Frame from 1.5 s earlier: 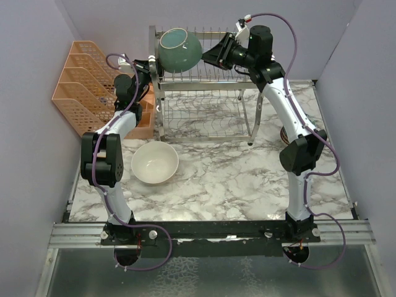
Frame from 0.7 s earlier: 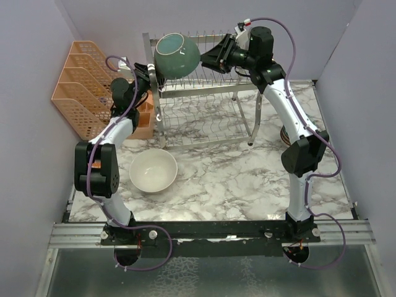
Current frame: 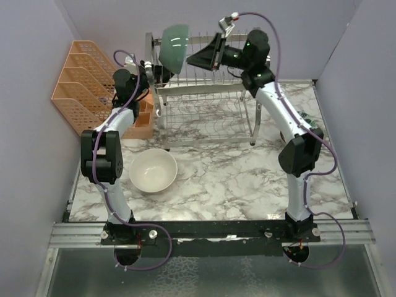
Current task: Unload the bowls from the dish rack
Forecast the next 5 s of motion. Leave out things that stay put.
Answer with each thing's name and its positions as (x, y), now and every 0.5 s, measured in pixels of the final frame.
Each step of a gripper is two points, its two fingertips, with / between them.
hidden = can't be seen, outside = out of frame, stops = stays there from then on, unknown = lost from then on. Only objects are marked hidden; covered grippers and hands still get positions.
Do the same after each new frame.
green bowl with white interior: (174, 49) (174, 51) (173, 53) (174, 54) (175, 55) (176, 56) (175, 56) (175, 56) (175, 55) (178, 54) (183, 51)
robot's right gripper: (184, 62)/(185, 64) (181, 70)/(181, 71) (181, 69)/(181, 70) (183, 71)/(182, 70) (180, 67)/(180, 67) (187, 65)/(188, 64) (180, 52)/(187, 46) (172, 70)/(183, 62) (171, 72)/(179, 64) (171, 70)/(171, 69) (174, 63)/(174, 62)

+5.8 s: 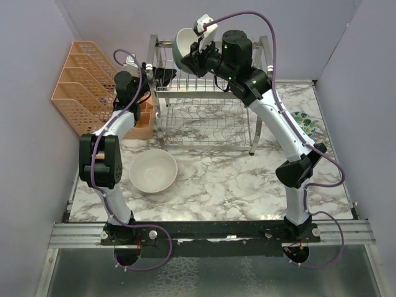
green bowl with white interior: (191, 51) (190, 49) (194, 48) (200, 46) (213, 43) (214, 41) (209, 57) (207, 84) (209, 116) (203, 135) (183, 157)
robot's left gripper: (176, 74)/(177, 72) (176, 74)/(176, 71) (177, 74)/(177, 71) (177, 75)/(177, 71) (176, 78)/(177, 72) (175, 83)/(177, 73) (175, 84)/(177, 73) (174, 87)/(177, 76) stops
robot's right gripper: (183, 58)/(183, 58) (181, 69)/(189, 62) (182, 65)/(182, 65) (187, 60)/(187, 59) (199, 48)/(199, 48) (202, 45)/(202, 45) (205, 58)/(205, 58) (208, 92)/(208, 92) (210, 118)/(210, 118) (200, 136)/(200, 136) (176, 165)/(176, 165)

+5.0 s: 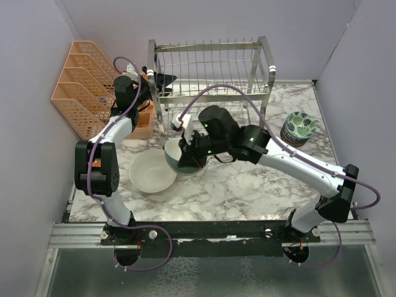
green bowl with white interior: (184, 157) (166, 165) (157, 171) (153, 175) (152, 176) (151, 177) stops
metal dish rack: (210, 98) (207, 99) (204, 100) (204, 100) (203, 100) (202, 100) (202, 100) (201, 100) (197, 100) (203, 92) (212, 85)
large white bowl: (153, 171) (152, 174) (151, 176) (151, 177) stops
robot's left gripper: (173, 89)/(176, 78) (168, 93)/(172, 82) (166, 94)/(169, 84) (166, 94)/(169, 84) (165, 96)/(168, 85) (165, 96)/(168, 85) (164, 96)/(167, 85) (156, 96)/(163, 87) (147, 98)/(155, 90) (154, 89)/(161, 83) (164, 82)/(171, 77)
robot's right gripper: (178, 164)/(178, 163) (162, 178)/(162, 178) (152, 176)/(152, 176) (148, 185)/(148, 185) (145, 188)/(145, 188) (140, 190)/(141, 179) (137, 169)/(146, 148) (173, 143)/(187, 129) (179, 139)/(191, 128) (184, 111)/(196, 105) (195, 100)/(207, 95)

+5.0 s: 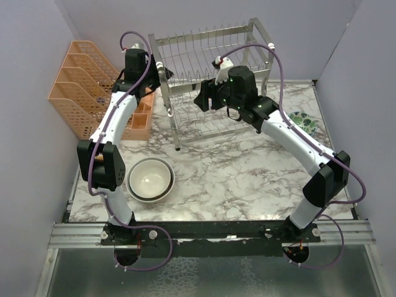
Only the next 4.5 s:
metal dish rack: (212, 85) (207, 86) (206, 87) (204, 88) (202, 89) (200, 90) stops
robot's left gripper: (164, 82)/(171, 77) (163, 85)/(168, 80) (171, 85)/(174, 80) (172, 89)/(175, 83) (164, 91)/(169, 83) (158, 96)/(165, 87) (158, 96)/(165, 86) (157, 96)/(164, 87) (159, 93)/(165, 85) (161, 93)/(166, 86)
robot's right gripper: (195, 100)/(207, 95) (192, 103)/(204, 98) (192, 103)/(204, 99) (193, 105)/(204, 101) (191, 105)/(203, 100) (193, 108)/(205, 103) (196, 111)/(208, 107) (192, 98)/(204, 94) (186, 98)/(200, 95) (186, 101)/(198, 97)

